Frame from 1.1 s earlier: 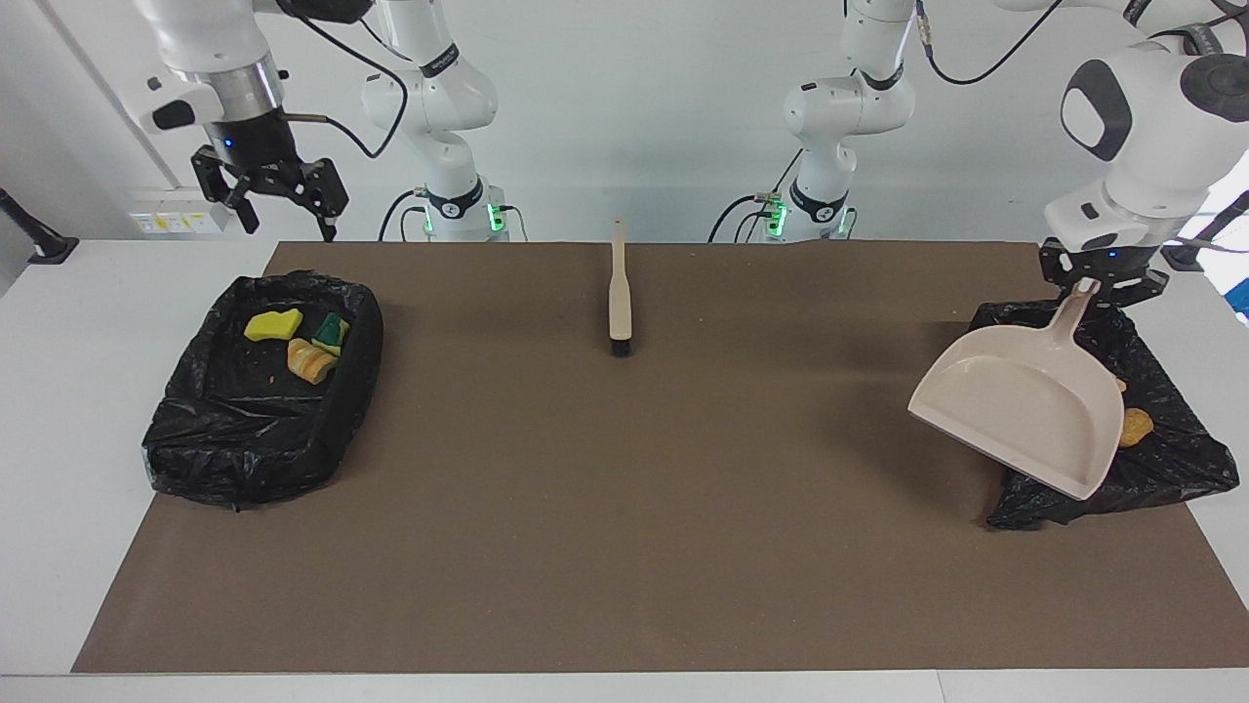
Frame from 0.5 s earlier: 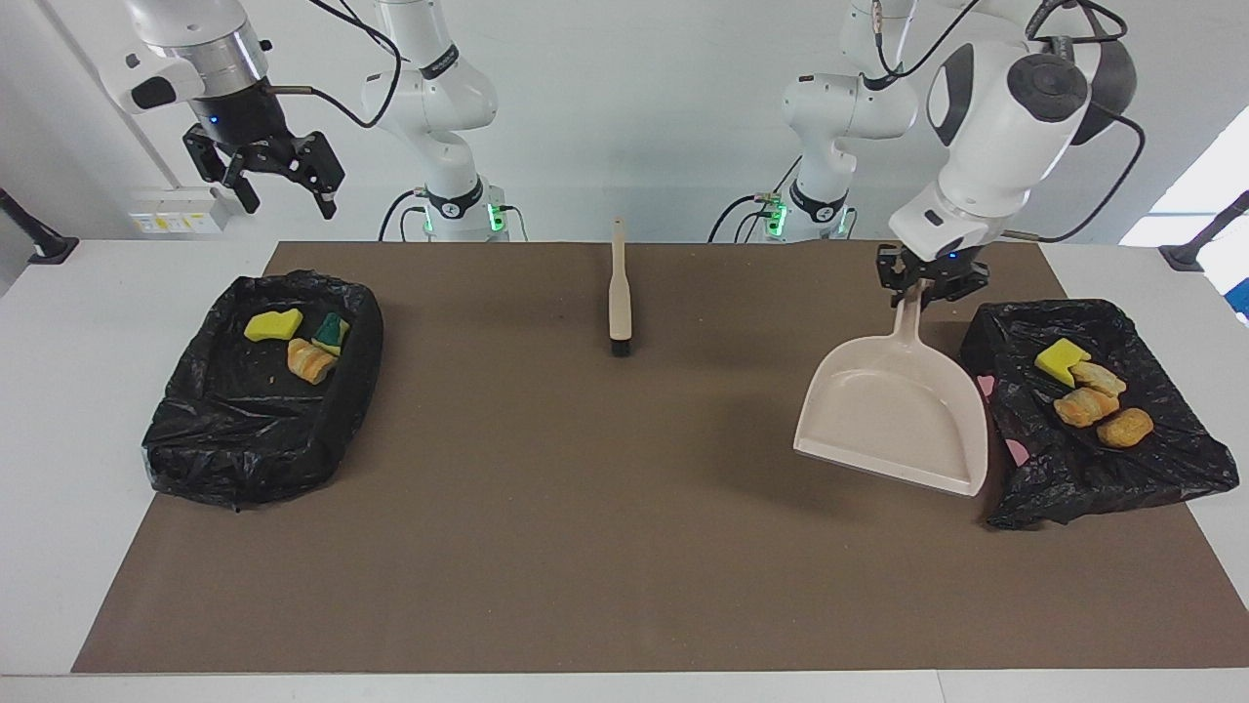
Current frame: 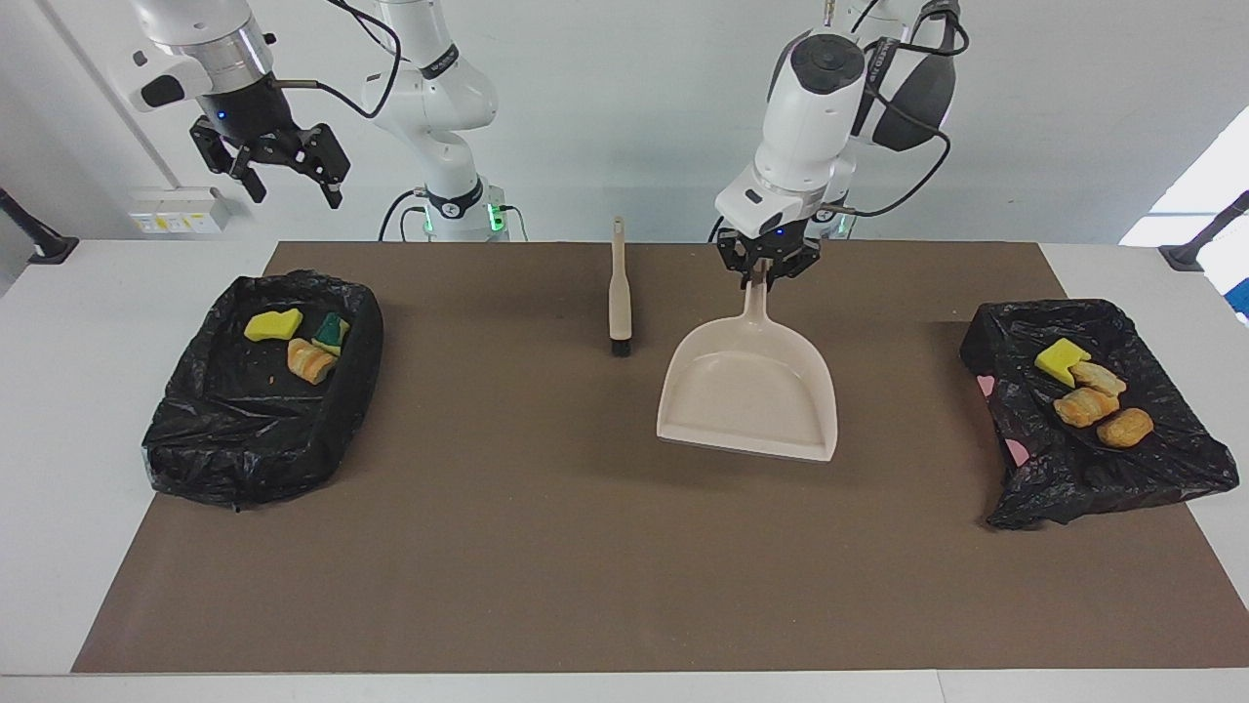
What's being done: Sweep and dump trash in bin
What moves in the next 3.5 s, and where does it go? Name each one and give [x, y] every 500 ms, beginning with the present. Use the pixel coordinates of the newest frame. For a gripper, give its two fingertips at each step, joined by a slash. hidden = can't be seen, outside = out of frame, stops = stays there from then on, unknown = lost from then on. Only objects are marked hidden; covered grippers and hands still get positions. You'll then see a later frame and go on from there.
beige dustpan: [747, 383] [698, 394] [631, 454] [625, 459] stops
robot's left gripper: [738, 287]/[757, 290] [650, 339]/[669, 340] [619, 371]/[637, 372] [633, 366]/[690, 367] [761, 343]/[824, 346] [889, 348]/[954, 354] [980, 317]/[1045, 319] [979, 268]/[1044, 274]

